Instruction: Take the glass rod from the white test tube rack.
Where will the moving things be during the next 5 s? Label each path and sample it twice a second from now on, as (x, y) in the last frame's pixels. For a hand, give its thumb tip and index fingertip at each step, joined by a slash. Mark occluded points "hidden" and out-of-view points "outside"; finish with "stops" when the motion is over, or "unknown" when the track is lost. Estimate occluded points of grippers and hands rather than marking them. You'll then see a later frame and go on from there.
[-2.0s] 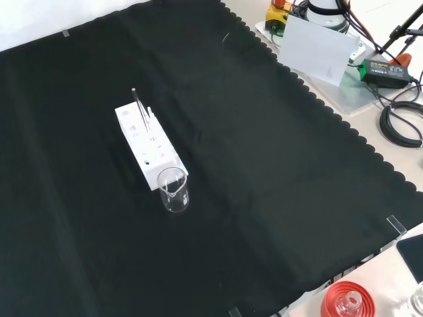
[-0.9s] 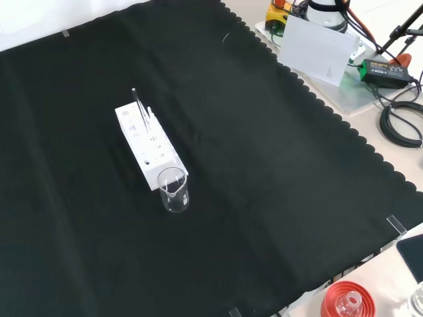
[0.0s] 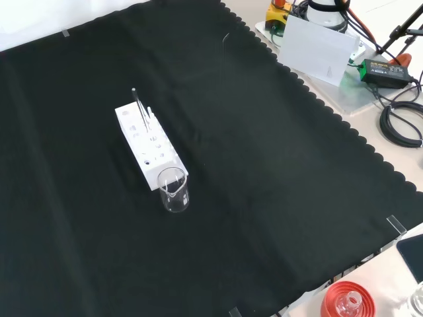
white five-fingered robot hand: outside outside outside outside outside outside (200, 7)/(149, 0) (195, 22)/(145, 16) (190, 38)/(141, 32) (189, 50)/(140, 46) (185, 59)/(136, 58)

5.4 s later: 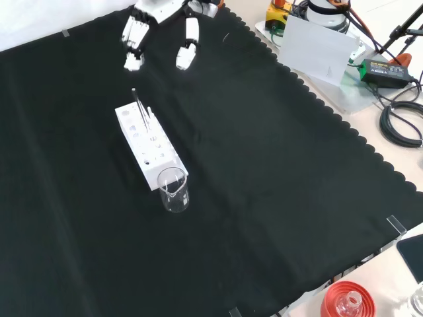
clear glass rod: (144, 121) (144, 121) (144, 121) (144, 121) (144, 121) (144, 120) (144, 119) (144, 113) (143, 104) (145, 92) (144, 81)
white five-fingered robot hand: (182, 67)/(133, 68) (168, 83)/(120, 87) (155, 95)/(107, 102) (152, 96)/(115, 102) (148, 98)/(123, 103) (146, 100)/(131, 103) (144, 101)/(135, 103) (144, 95)/(135, 96) (145, 85)/(134, 85) (149, 72)/(139, 72) (151, 63)/(141, 62)

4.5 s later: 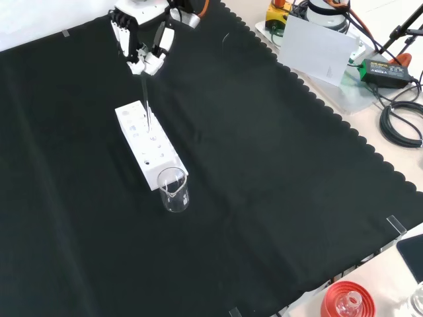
clear glass rod: (145, 92) (144, 81) (149, 70) (152, 62) (155, 61) (161, 67) (171, 77) (178, 88) (185, 103) (191, 119) (197, 135)
white five-fingered robot hand: (149, 72)/(139, 72) (151, 63)/(141, 62) (158, 46)/(148, 44) (164, 35)/(153, 32) (167, 34)/(157, 32) (173, 39)/(163, 37) (184, 49)/(174, 47) (192, 57)/(182, 56) (197, 74)/(187, 74) (202, 89)/(192, 91) (208, 104)/(198, 106)

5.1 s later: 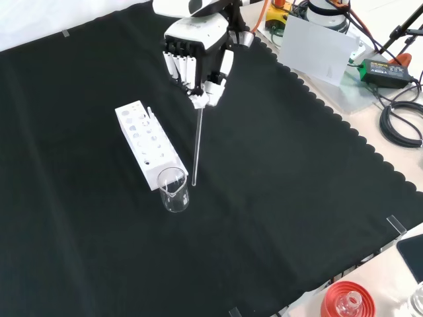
clear glass rod: (198, 135) (193, 144) (169, 139) (167, 138) (172, 148) (176, 157) (172, 158) (164, 150) (165, 145) (175, 149) (177, 155)
white five-fingered robot hand: (210, 103)/(200, 106) (203, 112)/(193, 116) (177, 112)/(167, 116) (173, 114)/(163, 117) (177, 124)/(167, 128) (181, 133)/(171, 137) (177, 133)/(168, 138) (168, 126)/(159, 130) (169, 120)/(160, 124) (180, 124)/(170, 128) (183, 130)/(174, 134)

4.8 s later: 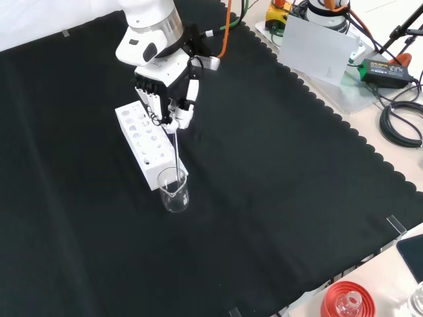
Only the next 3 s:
clear glass rod: (176, 152) (178, 158) (176, 165) (172, 162) (167, 159) stops
white five-fingered robot hand: (182, 126)/(172, 131) (184, 135)/(175, 139) (182, 141)/(173, 145) (178, 137)/(168, 142) (173, 134)/(164, 138) stops

